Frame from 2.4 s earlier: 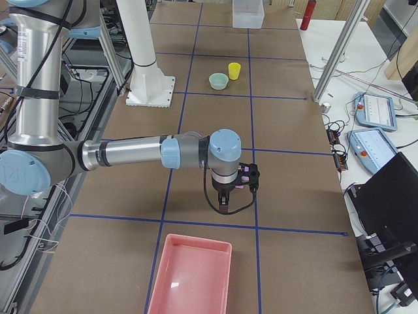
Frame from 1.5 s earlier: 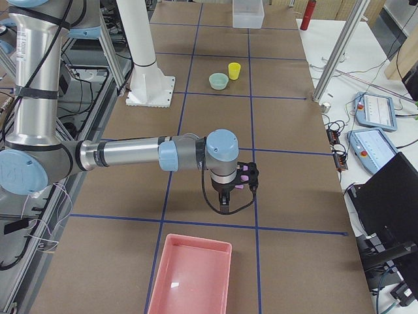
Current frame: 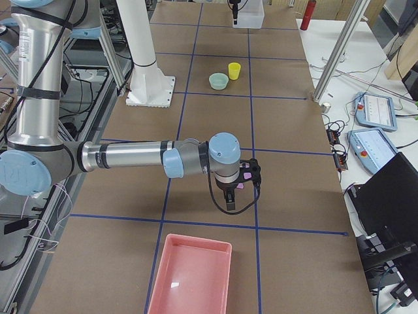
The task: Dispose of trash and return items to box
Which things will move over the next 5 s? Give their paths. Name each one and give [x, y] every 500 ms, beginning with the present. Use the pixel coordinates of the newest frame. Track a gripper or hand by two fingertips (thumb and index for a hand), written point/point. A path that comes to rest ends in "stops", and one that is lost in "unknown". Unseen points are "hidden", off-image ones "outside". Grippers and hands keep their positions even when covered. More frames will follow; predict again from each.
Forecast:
yellow cup: [234, 71] [234, 71] [234, 71] [234, 71] [234, 70] [234, 67] [237, 55] [245, 31] [252, 6] [252, 6] [251, 10]
robot's left gripper: [234, 25]/[234, 30] [231, 37]/[232, 44] [230, 50]/[230, 58] [233, 59]/[234, 67] [232, 65]/[232, 71] [232, 68]/[232, 68] [237, 47]/[237, 47] [244, 14]/[243, 14] [251, 2]/[251, 2] [253, 5]/[253, 5] [250, 8]/[250, 8]

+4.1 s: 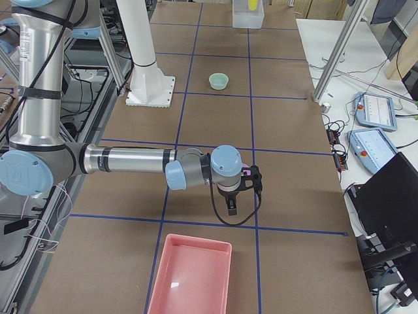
yellow cup: [253, 3] [252, 7] [251, 11] [250, 15] stops
robot's left gripper: [252, 2]/[252, 3] [252, 5]/[252, 5] [250, 9]/[250, 9] [250, 16]/[249, 16] [253, 14]/[251, 16] [260, 3]/[258, 6] [252, 5]/[252, 9] [230, 37]/[232, 43] [216, 60]/[218, 67] [217, 72]/[219, 78] [217, 77]/[218, 80]

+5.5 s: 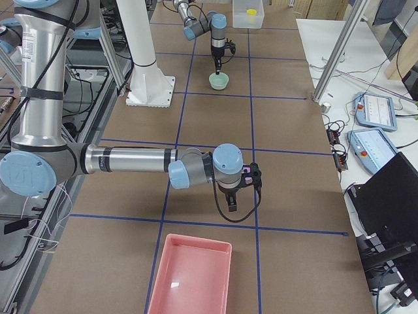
light green bowl: [219, 81] [223, 53] hidden hidden hidden [243, 1] [242, 4] [242, 8] stops
robot's left gripper: [217, 77]/[217, 77] [222, 52]/[222, 52] [234, 20]/[234, 20] [249, 1]/[249, 1] outside [242, 0]/[242, 0] [240, 3]/[240, 3] [240, 5]/[240, 5] [243, 3]/[243, 5] outside/[255, 1] [251, 7]/[253, 10]
robot's right gripper: [228, 184]/[232, 206] [228, 184]/[232, 206] [228, 184]/[232, 205] [229, 183]/[233, 205] [229, 183]/[232, 205] [228, 184]/[231, 206] [227, 185]/[230, 207] [227, 185]/[230, 207] [227, 184]/[230, 207] [228, 182]/[231, 203] [225, 177]/[226, 198]

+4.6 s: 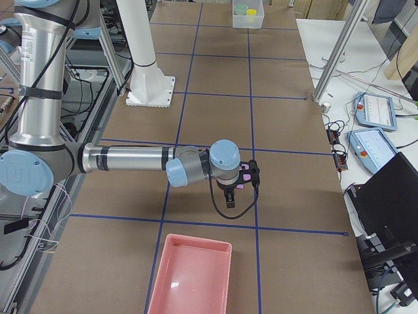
purple cloth: [233, 173] [233, 173] [233, 173] [233, 173] [232, 186] [232, 200] [231, 213] [218, 237] [203, 262] [193, 279] [193, 278]
red bottle: hidden hidden hidden hidden hidden hidden hidden hidden hidden [327, 4] [315, 8]
person's hand: outside outside outside outside outside outside outside outside outside [394, 17]/[395, 21] [382, 14]/[383, 18]
robot's left gripper: [256, 1]/[257, 3] [248, 8]/[250, 12] [242, 9]/[244, 12] stops
robot's right gripper: [227, 180]/[230, 202] [224, 175]/[226, 195] [230, 159]/[236, 176] [231, 158]/[238, 173] [232, 166]/[234, 171] [236, 172]/[237, 172] [231, 202]/[231, 203] [214, 239]/[214, 240] [195, 263]/[196, 264] [194, 256]/[198, 272] [213, 209]/[218, 235]

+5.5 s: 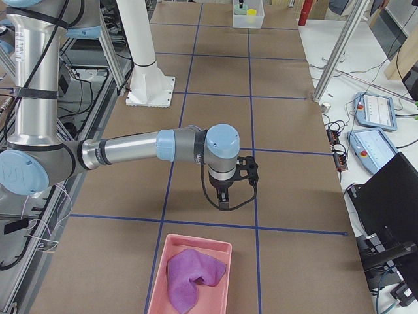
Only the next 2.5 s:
person's hand: [371, 12]/[371, 16] [377, 13]/[379, 17] [384, 14]/[387, 18] [396, 22]/[399, 26] outside outside
robot's right gripper: [220, 180]/[223, 203] [221, 175]/[224, 197] [223, 175]/[226, 197] [226, 173]/[229, 195] [231, 174]/[235, 196] [228, 178]/[232, 200]

